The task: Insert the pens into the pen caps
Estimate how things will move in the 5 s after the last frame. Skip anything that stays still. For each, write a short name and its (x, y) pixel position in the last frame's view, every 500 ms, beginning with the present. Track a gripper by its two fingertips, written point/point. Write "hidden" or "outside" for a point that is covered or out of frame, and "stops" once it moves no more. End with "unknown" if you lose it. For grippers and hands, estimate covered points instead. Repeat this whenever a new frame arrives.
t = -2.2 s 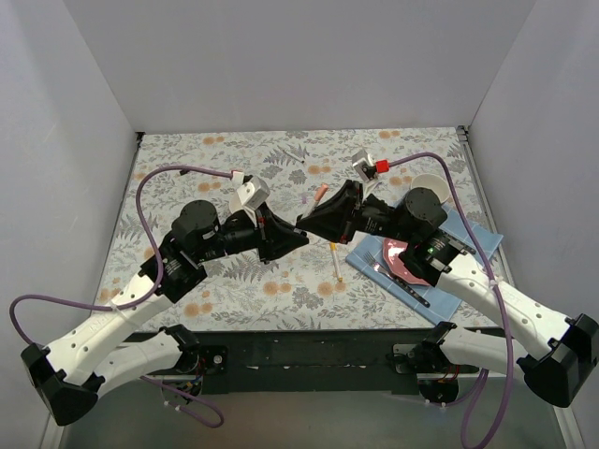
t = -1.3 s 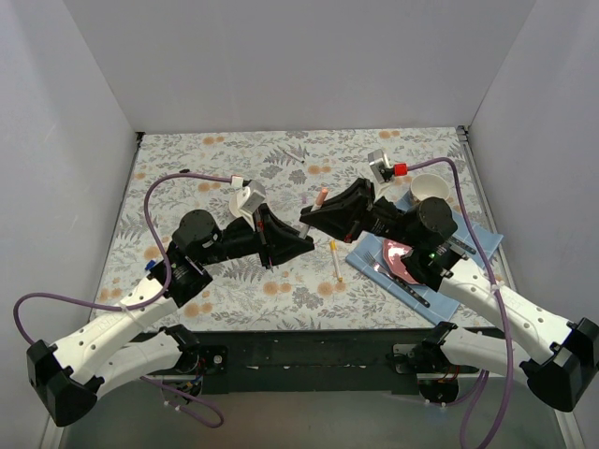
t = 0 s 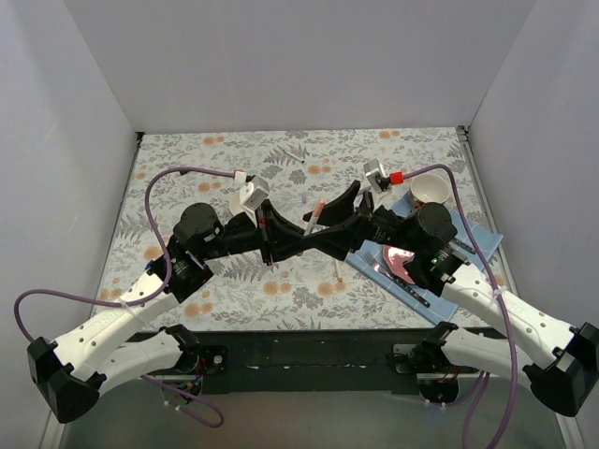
grey pen with orange cap: (312, 225) (307, 238) (306, 241) (307, 241) (312, 241) (315, 240) (316, 239) (316, 239) (316, 238) (314, 234) (312, 229)
robot's left gripper: (315, 238)/(316, 242) (311, 250)/(312, 254) (311, 253)/(312, 257) (312, 251)/(313, 255) (319, 251)/(320, 254) (317, 249)/(318, 252) (320, 248)/(320, 251) (320, 249)/(320, 252) (321, 247)/(320, 250) (319, 245)/(318, 248) (316, 239)/(315, 242)
robot's right gripper: (302, 236)/(304, 216) (306, 234)/(310, 212) (308, 227)/(310, 208) (309, 221)/(309, 221) (313, 221)/(313, 221) (318, 222)/(318, 222) (321, 220)/(321, 220) (320, 222)/(320, 222) (319, 220)/(319, 220) (316, 219)/(316, 219) (313, 211)/(313, 211)

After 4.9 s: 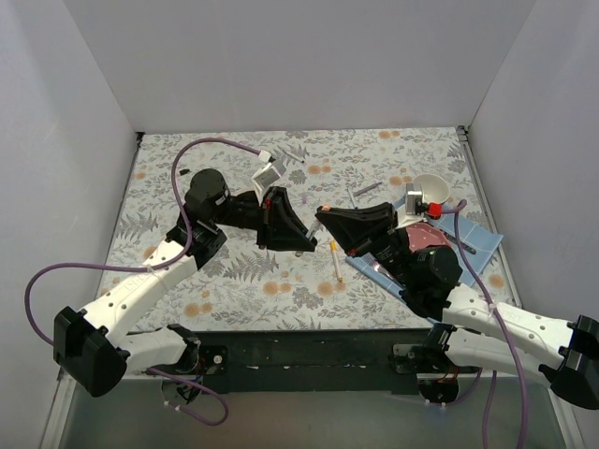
grey pen with orange cap: (313, 230) (312, 223) (309, 225) (303, 214) (302, 217) (301, 220) (299, 217) (294, 212) stops
robot's left gripper: (317, 240)/(316, 244) (317, 231)/(317, 234) (311, 232)/(310, 235) (311, 223)/(309, 226) (311, 227)/(310, 230) (312, 233)/(310, 236) (310, 227)/(309, 231) (304, 219)/(305, 224) (301, 226)/(302, 231) stops
robot's right gripper: (313, 214)/(313, 214) (311, 203)/(311, 203) (314, 212)/(314, 212) (301, 196)/(301, 196) (294, 201)/(294, 201) (298, 206)/(299, 205) (293, 236)/(301, 217) (296, 225)/(312, 207) (287, 220)/(299, 209) (284, 215)/(290, 210) (283, 209)/(289, 205)

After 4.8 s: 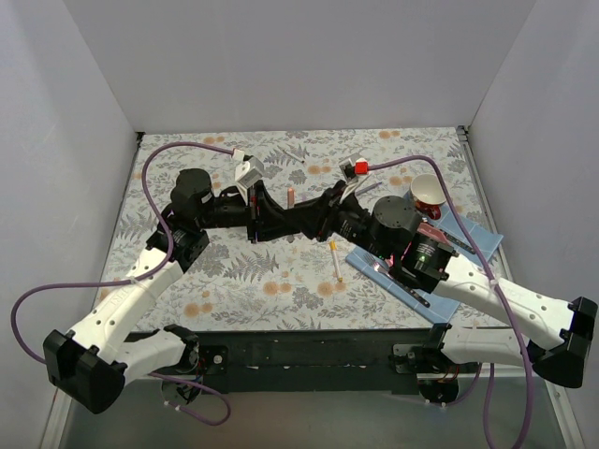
grey pen with orange cap: (290, 215) (292, 212) (301, 209) (306, 206) (303, 210) (294, 216) (291, 213) (289, 212) (289, 214) (289, 224) (289, 233)
robot's left gripper: (301, 225)/(301, 229) (299, 221)/(301, 226) (302, 210)/(305, 222) (310, 215)/(312, 220) (309, 220)/(310, 223) (299, 219)/(301, 223) (296, 216)/(298, 219) (294, 214)/(296, 218) (293, 214)/(295, 217) (291, 225)/(294, 229) (297, 237)/(299, 241)
robot's right gripper: (284, 210)/(290, 206) (285, 205)/(285, 205) (301, 203)/(301, 203) (304, 198)/(304, 198) (297, 220)/(312, 212) (303, 185)/(323, 180) (290, 186)/(304, 182) (294, 185)/(294, 185) (292, 188)/(292, 188) (290, 202)/(290, 202) (288, 214)/(288, 214)

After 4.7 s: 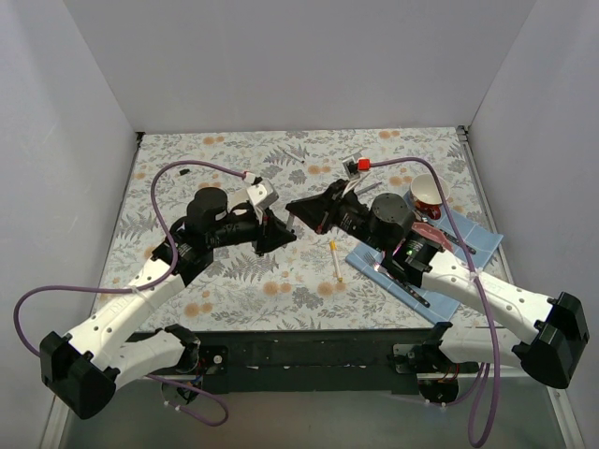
grey pen with orange cap: (288, 229) (290, 237) (291, 241) (293, 244) (296, 250) (298, 254) (298, 251) (295, 247) (292, 244) (292, 229) (292, 212)
robot's left gripper: (294, 230)/(296, 234) (297, 240)/(299, 244) (296, 243)/(297, 247) (297, 247)/(299, 251) (297, 254)/(299, 258) (300, 259)/(301, 263) (301, 256)/(303, 260) (298, 252)/(300, 255) (294, 248)/(296, 252) (297, 244)/(299, 248) (299, 210)/(302, 215)
robot's right gripper: (287, 207)/(288, 207) (287, 218)/(288, 218) (283, 223)/(284, 222) (291, 228)/(291, 227) (296, 235)/(296, 235) (303, 240)/(303, 240) (302, 236)/(303, 236) (299, 231)/(299, 231) (292, 230)/(293, 230) (293, 225)/(295, 224) (301, 226)/(312, 215)

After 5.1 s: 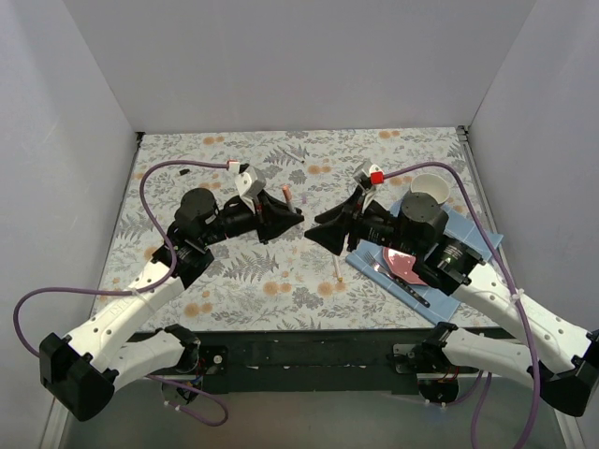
grey pen with orange cap: (292, 210) (295, 208) (297, 209) (299, 211) (299, 211) (299, 213) (299, 214) (303, 219) (306, 222) stops
robot's left gripper: (302, 212)/(304, 216) (307, 213)/(308, 216) (306, 213)/(308, 216) (305, 205)/(309, 213) (306, 206)/(307, 208) (305, 207)/(307, 210) (307, 214)/(308, 216) (303, 208)/(311, 224) (298, 194)/(308, 210) (299, 188)/(308, 201) (303, 192)/(309, 201)
robot's right gripper: (305, 231)/(315, 218) (299, 235)/(307, 220) (297, 225)/(297, 225) (301, 231)/(301, 231) (297, 238)/(302, 227) (284, 237)/(287, 229) (282, 236)/(283, 233) (286, 241)/(286, 238) (288, 244)/(289, 240) (289, 249)/(290, 246) (288, 249)/(288, 246)

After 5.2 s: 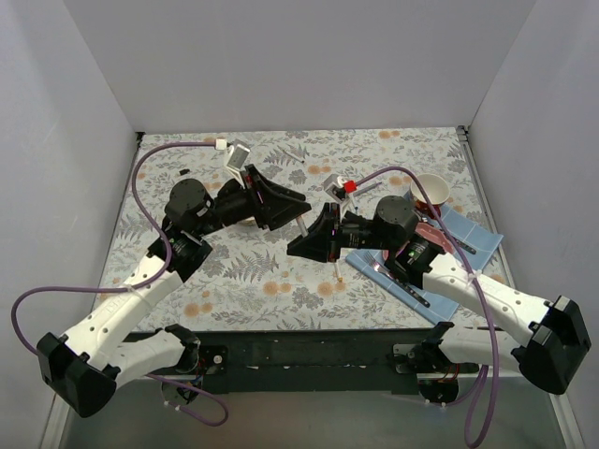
grey pen with orange cap: (302, 225) (300, 227) (294, 219) (295, 216) (301, 213) (307, 217) (305, 219) (303, 221) (307, 221) stops
robot's left gripper: (305, 197)/(310, 204) (308, 208)/(309, 210) (297, 201)/(298, 202) (297, 197)/(298, 197) (306, 195)/(307, 195) (316, 198)/(318, 199) (313, 202)/(315, 205) (313, 208)/(315, 210) (318, 206)/(320, 207) stops
robot's right gripper: (287, 249)/(287, 246) (286, 250)/(287, 247) (285, 242)/(286, 240) (287, 238)/(288, 235) (294, 234)/(295, 231) (299, 235)/(300, 232) (295, 240)/(296, 237) (294, 245)/(294, 242) (299, 241)/(299, 238) (301, 243)/(302, 240) (302, 245)/(303, 243)

